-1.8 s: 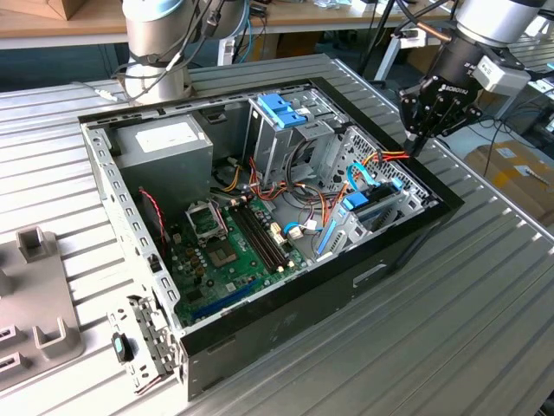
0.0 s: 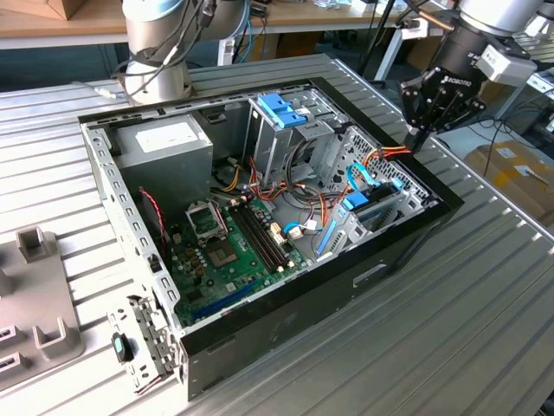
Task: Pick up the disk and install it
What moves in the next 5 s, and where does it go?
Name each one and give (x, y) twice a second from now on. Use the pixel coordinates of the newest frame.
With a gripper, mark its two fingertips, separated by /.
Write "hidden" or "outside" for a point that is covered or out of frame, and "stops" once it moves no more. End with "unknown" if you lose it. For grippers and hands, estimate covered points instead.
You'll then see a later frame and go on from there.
black SATA power connector with coloured wires: (411, 152) (408, 152) (406, 153) (403, 154) (400, 155) (398, 155) (397, 155) (395, 155) stops
gripper: (409, 143)/(413, 143) (404, 145)/(407, 146) (401, 146)/(405, 147) (401, 146)/(404, 147) stops

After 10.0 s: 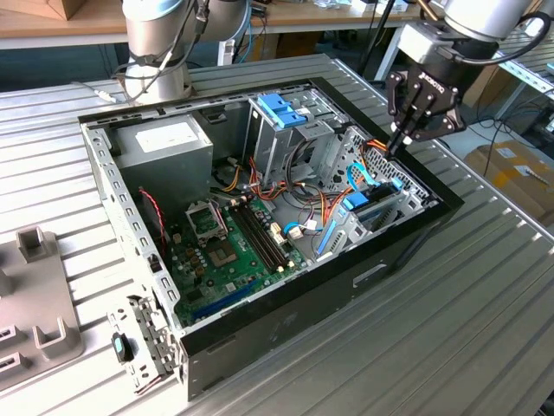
black SATA power connector with coloured wires: (389, 155) (389, 156) (390, 158) (391, 161) (392, 162) (393, 163) (393, 164) stops
gripper: (396, 146)/(399, 149) (397, 148)/(399, 151) (398, 152)/(400, 154) (399, 154)/(401, 156) (399, 154)/(402, 156) (400, 155)/(403, 158) (401, 156)/(404, 159) (402, 157)/(405, 160) stops

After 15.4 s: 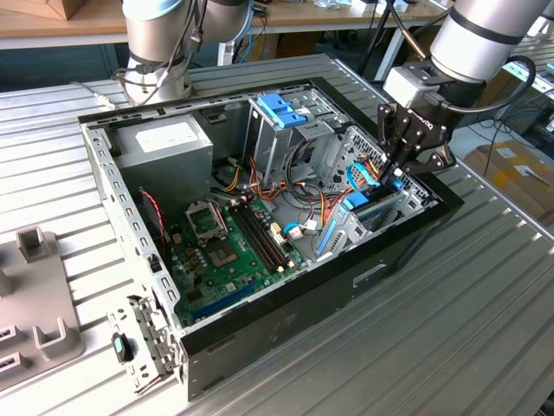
gripper: (388, 176)/(390, 179) (387, 177)/(389, 179) (386, 178)/(389, 181) (385, 179)/(388, 182) (385, 179)/(388, 182) (381, 174)/(393, 187) (382, 171)/(395, 186) (387, 161)/(401, 176) (389, 157)/(403, 172) (382, 160)/(396, 175) (382, 160)/(396, 176)

